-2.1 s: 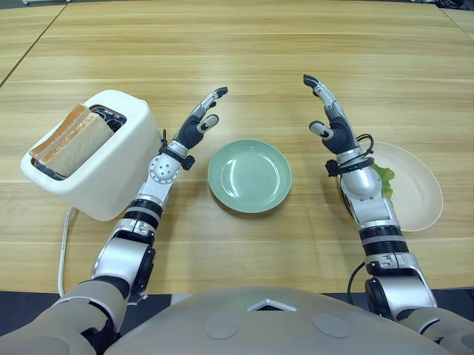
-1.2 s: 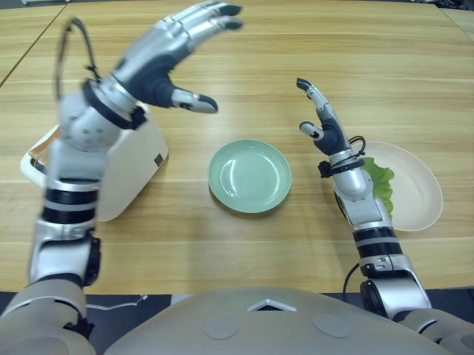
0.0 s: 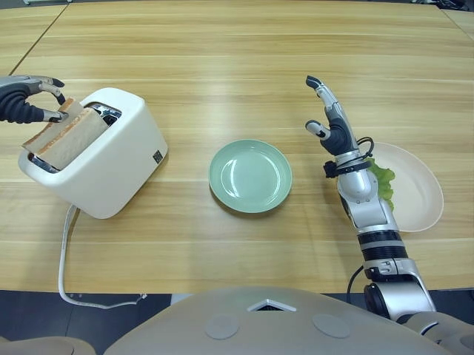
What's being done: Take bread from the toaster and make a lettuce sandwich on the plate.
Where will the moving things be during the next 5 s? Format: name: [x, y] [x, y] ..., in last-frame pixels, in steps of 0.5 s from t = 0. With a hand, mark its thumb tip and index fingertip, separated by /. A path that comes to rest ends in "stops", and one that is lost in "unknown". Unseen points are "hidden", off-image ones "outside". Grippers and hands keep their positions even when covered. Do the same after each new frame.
white bread slice: [65, 137] [80, 84] [94, 30] [182, 71] [245, 162] [243, 176] stops
green lettuce leaf: [370, 188] [370, 188] [370, 188] [370, 188] [370, 188] [370, 188] [369, 187] [369, 182] [378, 169] [336, 171] [294, 173]
left robot hand: [67, 116]/[63, 102] outside outside [174, 53]/[180, 42] [253, 143]/[260, 131] [254, 156]/[261, 143] [256, 144]/[266, 120] [254, 142]/[265, 102] [253, 145]/[264, 103] [235, 114]/[248, 74] [217, 83]/[231, 46]
right robot hand: [307, 125]/[307, 78] [305, 123]/[305, 77] [302, 121]/[303, 75] [325, 106]/[331, 55] [360, 97]/[376, 38] [353, 145]/[364, 107] [373, 167]/[376, 153] [361, 164]/[368, 146] [371, 159]/[372, 145] [329, 165]/[325, 153] [286, 171]/[279, 161]

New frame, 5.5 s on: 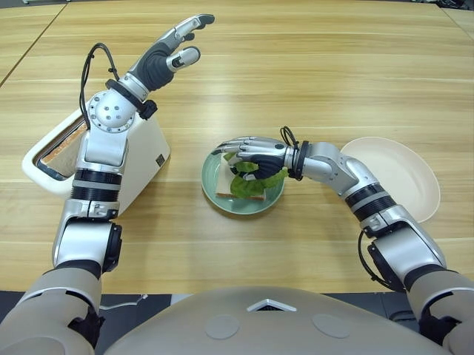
white bread slice: [84, 150] [84, 150] [84, 150] [84, 150] [84, 150] [84, 150] [82, 149] [73, 134] [104, 110] [174, 117] [202, 145]
green lettuce leaf: [253, 175] [243, 176] [239, 176] stops
left robot hand: [199, 52]/[214, 18] [204, 68]/[217, 27] [159, 97]/[155, 49] [101, 121]/[87, 81] [110, 136]/[97, 100] [111, 139]/[100, 102] [103, 142]/[94, 110] [84, 120]/[79, 97] [112, 93]/[110, 71] [177, 104]/[182, 82] [209, 132]/[215, 114]
right robot hand: [244, 177]/[233, 169] [242, 177]/[219, 146] [263, 163]/[241, 115] [294, 151]/[280, 96] [318, 143]/[308, 86] [339, 137]/[333, 77] [353, 140]/[347, 77] [344, 145]/[337, 85] [322, 142]/[315, 85] [303, 140]/[294, 86] [301, 151]/[287, 97]

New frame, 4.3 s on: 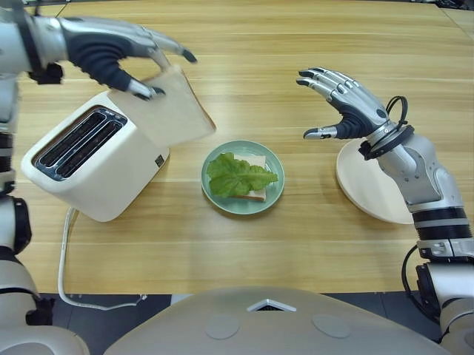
white bread slice: [162, 106] [191, 134] [220, 162] [236, 170] [244, 165] [244, 168] stops
left robot hand: [164, 93]/[168, 69] [196, 121]/[202, 101] [228, 148]/[235, 133] [246, 154]/[254, 141] [253, 149]/[262, 136] [254, 153]/[260, 142] [257, 156]/[262, 146] [262, 156]/[266, 145] [276, 97]/[278, 71] [222, 77]/[243, 32] [178, 187]/[200, 166]
right robot hand: [304, 135]/[297, 81] [302, 147]/[290, 93] [299, 158]/[283, 104] [297, 164]/[279, 111] [295, 167]/[276, 116] [292, 182]/[263, 130] [280, 220]/[235, 175] [263, 226]/[228, 187] [257, 218]/[222, 179] [316, 152]/[272, 94] [324, 190]/[295, 158]

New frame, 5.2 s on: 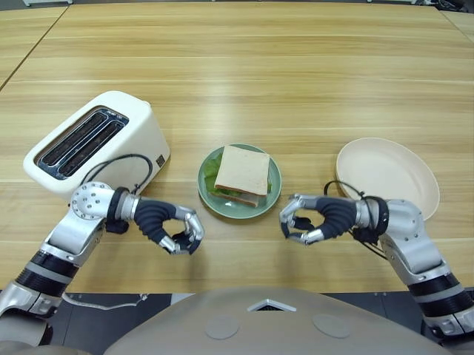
white bread slice: [238, 181] [239, 172] [244, 141] stops
white bread slice: [243, 171] [243, 164] [248, 134] [247, 129] stops
green lettuce leaf: [235, 178] [235, 170] [241, 139] stops
green plate: [239, 181] [240, 172] [245, 142] [244, 138] stops
left robot hand: [176, 251]/[190, 251] [202, 231]/[210, 230] [216, 177]/[231, 176] [185, 140]/[230, 133] [186, 112]/[206, 58] [186, 105]/[200, 62] [188, 97]/[205, 58] [186, 98]/[202, 59] [184, 99]/[199, 60] [183, 100]/[198, 62] [184, 103]/[201, 65]
right robot hand: [304, 241]/[287, 235] [267, 231]/[258, 224] [266, 182]/[252, 172] [306, 144]/[267, 107] [319, 113]/[324, 37] [329, 107]/[330, 54] [340, 112]/[340, 60] [343, 106]/[345, 53] [347, 100]/[350, 45] [347, 96]/[350, 41] [335, 104]/[332, 52]

